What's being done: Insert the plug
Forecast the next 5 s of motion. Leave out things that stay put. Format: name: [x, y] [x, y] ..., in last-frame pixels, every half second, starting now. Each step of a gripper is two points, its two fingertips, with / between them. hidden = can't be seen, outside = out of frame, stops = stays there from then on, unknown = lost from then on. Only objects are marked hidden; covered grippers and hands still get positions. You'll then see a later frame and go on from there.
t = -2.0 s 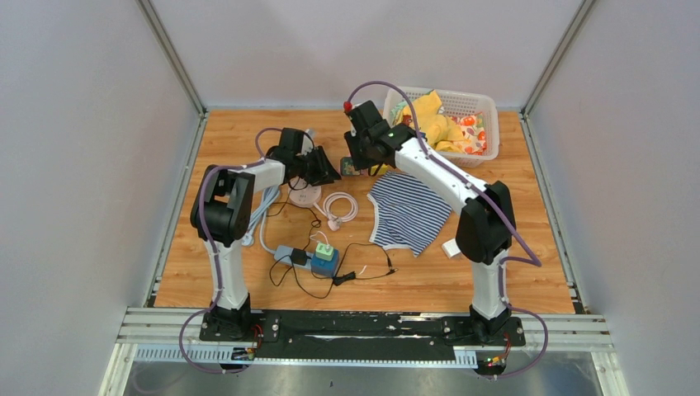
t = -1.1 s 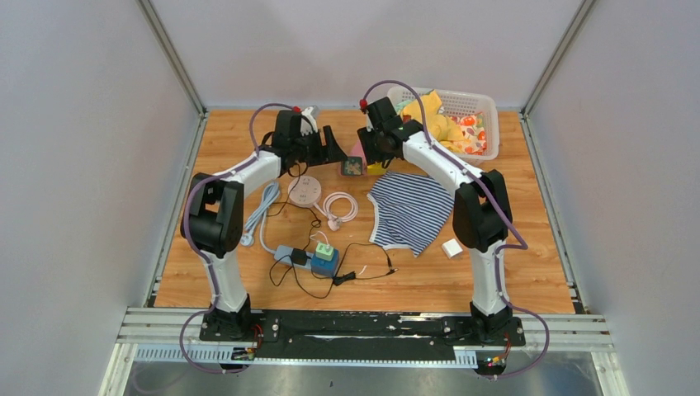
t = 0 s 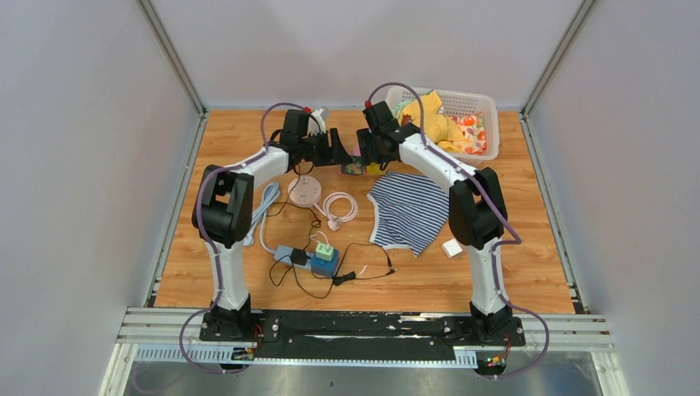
dark green cube socket: [351, 165] [350, 162] [349, 160] [347, 156] [346, 156] [340, 159] [330, 164] [325, 167] stops
pink triangular socket: [359, 159] [359, 156] [358, 155] [356, 154] [355, 154] [350, 155] [340, 159] stops
yellow cube socket: [374, 163] [373, 161] [373, 159] [373, 158] [373, 158] [369, 158] [358, 162] stops
robot's left gripper: [338, 162]/[351, 160] [338, 159]/[349, 157] [337, 158]/[348, 155] [331, 153]/[341, 150] [332, 153]/[342, 151] [322, 157]/[334, 154] [306, 166]/[320, 162] [316, 150]/[316, 150] [325, 165]/[325, 165] [319, 160]/[320, 160] [305, 160]/[319, 157]
robot's right gripper: [368, 161]/[387, 157] [367, 159]/[386, 156] [367, 159]/[384, 157] [366, 159]/[383, 155] [365, 159]/[382, 155] [361, 159]/[378, 154] [351, 163]/[368, 159] [345, 165]/[362, 161] [345, 165]/[362, 161] [344, 166]/[362, 162] [344, 164]/[371, 157]

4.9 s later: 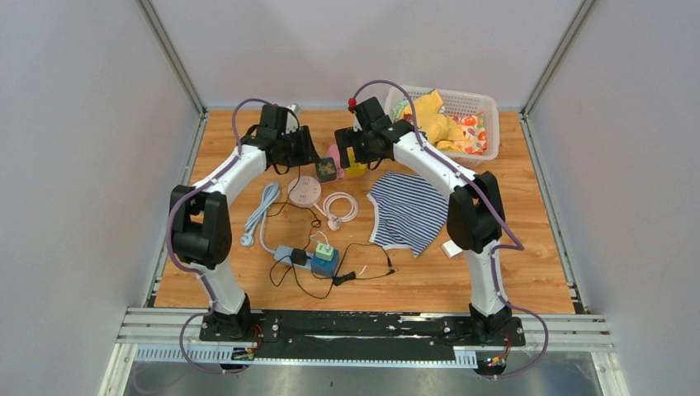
light blue plug adapter: hidden hidden hidden hidden hidden hidden hidden hidden [384, 165] [367, 191] [354, 206]
robot's left gripper: [309, 161]/[320, 159] [278, 161]/[308, 159] [265, 169]/[295, 169] [257, 204]/[287, 205] [253, 206]/[283, 208] [250, 205]/[281, 207] [248, 205]/[280, 207] [247, 205]/[280, 207] [258, 207]/[289, 207] [274, 199]/[299, 199] [287, 193]/[308, 203]
robot's right gripper: [342, 165]/[369, 159] [362, 161]/[385, 149] [380, 170]/[396, 168] [380, 164]/[390, 164] [379, 160]/[389, 160] [382, 158]/[387, 158] [384, 158]/[387, 158] [387, 163]/[390, 163] [394, 167]/[397, 167] [375, 192]/[378, 191] [363, 205]/[366, 204]

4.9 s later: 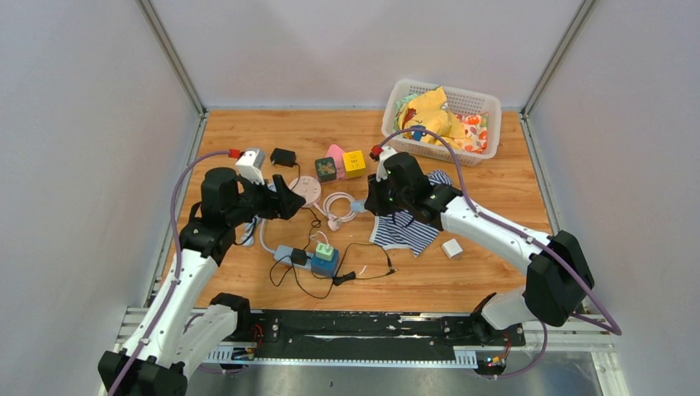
light blue plug adapter: [358, 207] [345, 205] [337, 204] [332, 204] [329, 207] [327, 215] [326, 218] [326, 201] [324, 196] [350, 226] [375, 234]
robot's left gripper: [284, 196]/[305, 199] [303, 180]/[318, 201] [326, 189]/[332, 216] [333, 195]/[335, 208] [332, 207]/[334, 215] [332, 220]/[332, 228] [328, 212]/[332, 233] [327, 195]/[334, 206] [325, 192]/[327, 196] [307, 188]/[307, 188] [297, 182]/[308, 185]
robot's right gripper: [366, 205]/[369, 204] [357, 198]/[360, 197] [347, 201]/[349, 200] [342, 200]/[344, 200] [346, 200]/[358, 187] [334, 222]/[336, 203] [329, 218]/[329, 212] [331, 203]/[332, 199] [330, 190]/[331, 187] [339, 194]/[343, 187] [360, 197]/[369, 192]

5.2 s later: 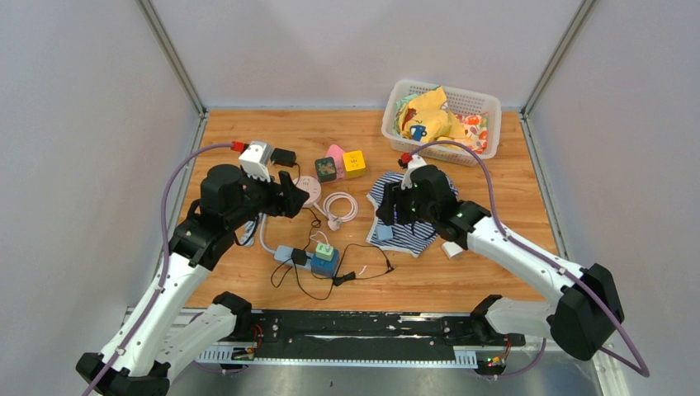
light blue plug adapter: [384, 232] hidden hidden hidden hidden [354, 209] [327, 205] [323, 201] [314, 202] [299, 190] hidden
robot's left gripper: [285, 187]/[308, 193] [277, 201]/[306, 208] [276, 207]/[306, 212] [274, 207]/[304, 209] [276, 209]/[301, 209] [293, 201]/[312, 198] [312, 197]/[324, 193] [318, 198]/[322, 197] [310, 198]/[316, 198] [296, 178]/[304, 181] [301, 188]/[305, 195]
robot's right gripper: [377, 212]/[394, 207] [380, 230]/[399, 225] [380, 236]/[394, 232] [379, 237]/[393, 233] [379, 237]/[391, 234] [351, 213]/[363, 210] [323, 211]/[334, 207] [317, 209]/[329, 205] [321, 219]/[347, 208] [345, 227]/[372, 214] [357, 235]/[384, 221]

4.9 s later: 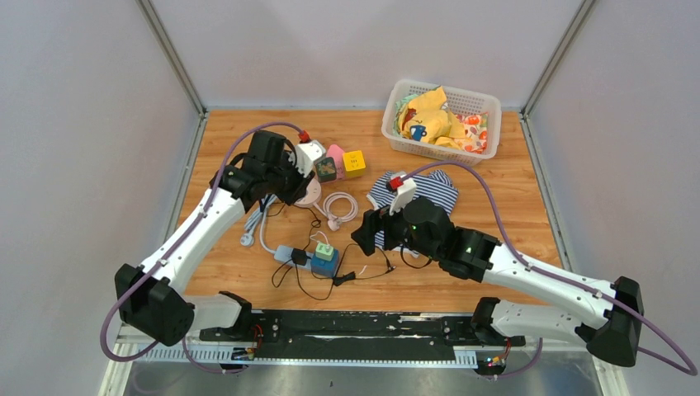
robot's right gripper: [352, 233]/[379, 219] [362, 235]/[390, 221] [369, 232]/[398, 219] [372, 232]/[401, 218] [373, 231]/[402, 217] [373, 231]/[403, 217] stops

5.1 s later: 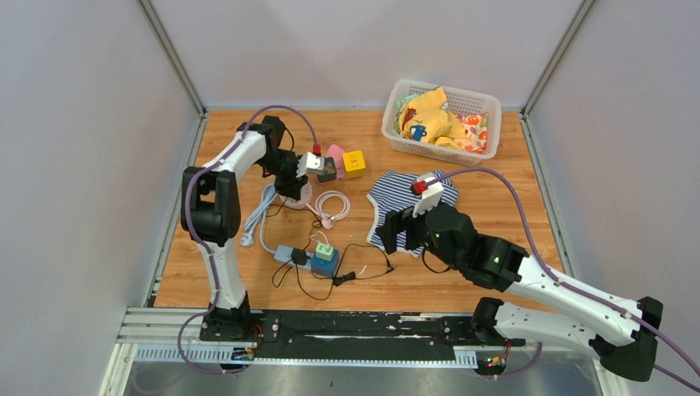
robot's left gripper: [301, 192]/[300, 200] [298, 193]/[297, 204] [299, 193]/[298, 202] [297, 192]/[296, 200] [296, 195]/[296, 201] [296, 195]/[296, 202] [294, 190]/[293, 213] [293, 176]/[295, 201] [269, 139]/[289, 165] [228, 149]/[263, 145] [252, 189]/[267, 185]

